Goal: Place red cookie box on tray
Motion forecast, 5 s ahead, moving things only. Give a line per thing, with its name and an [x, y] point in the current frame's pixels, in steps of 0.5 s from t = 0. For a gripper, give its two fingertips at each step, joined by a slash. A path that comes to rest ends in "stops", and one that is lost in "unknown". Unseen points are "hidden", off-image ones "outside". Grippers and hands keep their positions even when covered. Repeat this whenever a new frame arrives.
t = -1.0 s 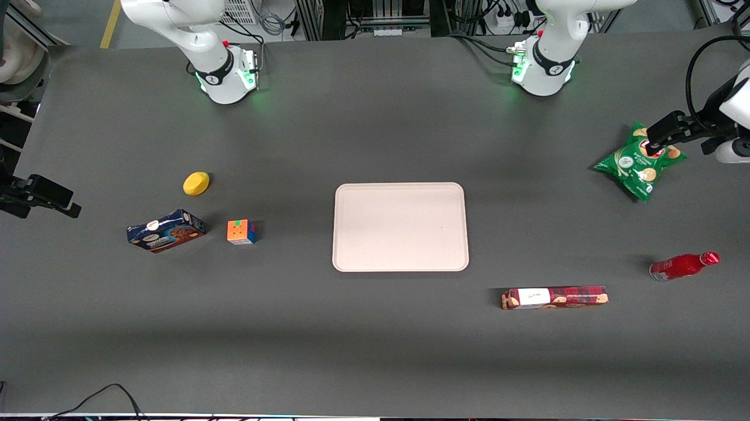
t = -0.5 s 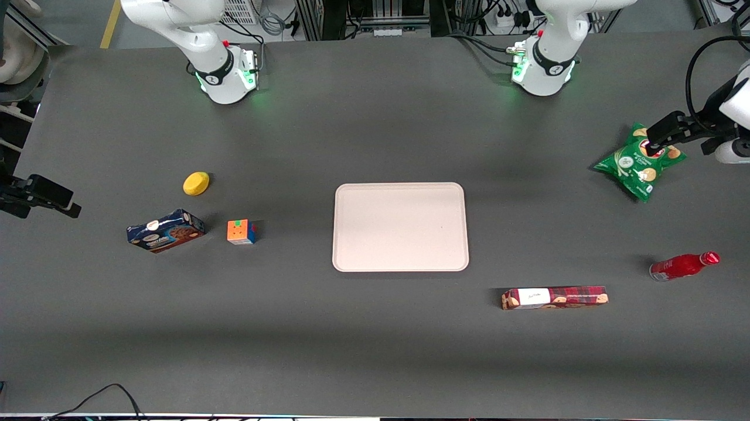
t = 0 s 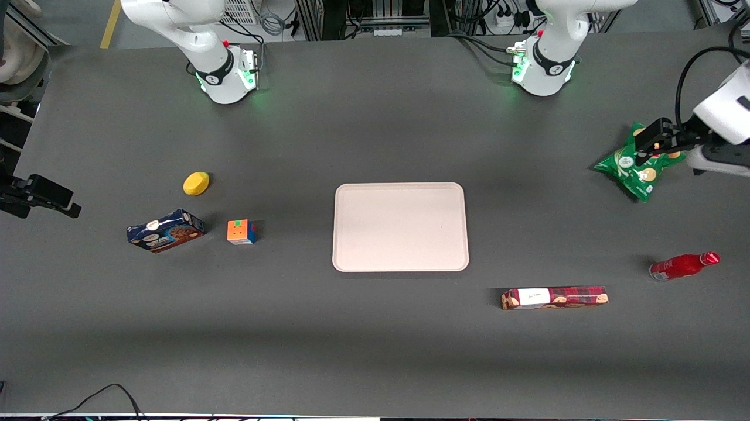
red cookie box: [554, 298] [554, 298] [554, 298] [554, 298] [554, 298] [554, 298] [554, 296] [554, 294] [554, 292] [552, 287] [537, 267]
gripper: [637, 164]/[690, 175] [644, 214]/[682, 250] [628, 252]/[640, 291] [587, 265]/[596, 301] [568, 275]/[578, 310] [556, 279]/[565, 313] [551, 275]/[560, 306] [547, 280]/[553, 302] [549, 288]/[550, 295] [543, 286]/[546, 292] [546, 264]/[552, 268]

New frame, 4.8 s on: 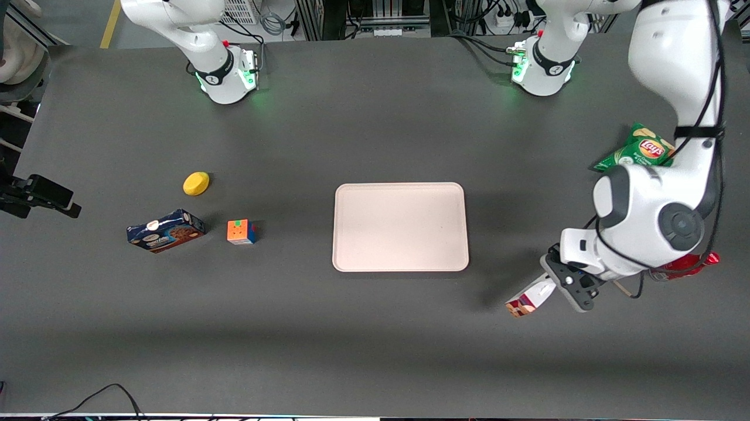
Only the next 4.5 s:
red cookie box: [551, 281] [516, 248] [481, 226] [455, 214] [447, 215] stops
gripper: [549, 276]/[553, 281] [508, 241]/[514, 244] [470, 225]/[477, 227] [447, 211]/[453, 211] [442, 215]/[447, 215] [441, 216]/[447, 216] [436, 219]/[451, 219] [446, 229]/[480, 228] [515, 225]/[558, 226] [609, 191]/[657, 190]

